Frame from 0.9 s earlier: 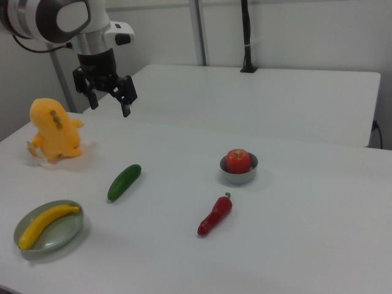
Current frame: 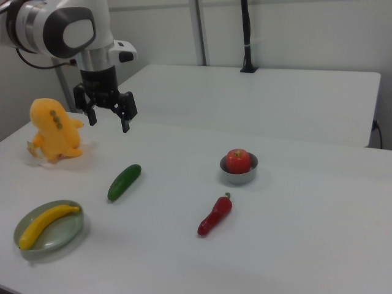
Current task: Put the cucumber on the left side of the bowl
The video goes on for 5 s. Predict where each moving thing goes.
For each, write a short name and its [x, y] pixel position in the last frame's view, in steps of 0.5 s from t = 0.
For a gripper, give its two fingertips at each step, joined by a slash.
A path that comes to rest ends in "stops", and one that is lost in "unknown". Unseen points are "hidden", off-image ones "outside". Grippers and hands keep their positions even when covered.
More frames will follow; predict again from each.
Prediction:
green cucumber: [124, 182] [124, 182] [124, 182] [124, 182] [124, 182] [124, 182] [127, 177] [140, 164] [165, 165] [190, 166] [212, 167]
gripper: [125, 130]/[96, 124] [133, 147]/[104, 142] [131, 158]/[105, 154] [134, 168]/[110, 163] [138, 178]/[116, 174] [133, 182]/[119, 179] [133, 178]/[122, 176] [150, 163]/[139, 161] [186, 156]/[173, 155] [212, 159]/[199, 159] [221, 160]/[209, 161]

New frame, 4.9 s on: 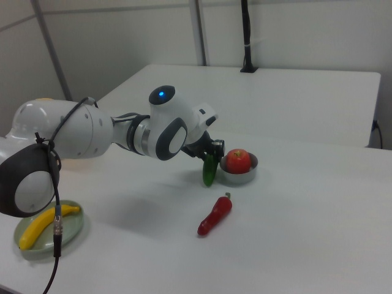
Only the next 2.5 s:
green cucumber: [211, 167] [213, 168] [215, 169] [216, 169] [218, 170] [219, 170]
small metal bowl: [239, 168] [243, 168] [247, 169] stops
red apple: [238, 162] [242, 162] [246, 163] stops
gripper: [220, 160]/[208, 161] [228, 160]/[206, 161] [229, 150]/[204, 151] [217, 121]/[191, 122] [179, 107]/[151, 104] [123, 118]/[95, 112]

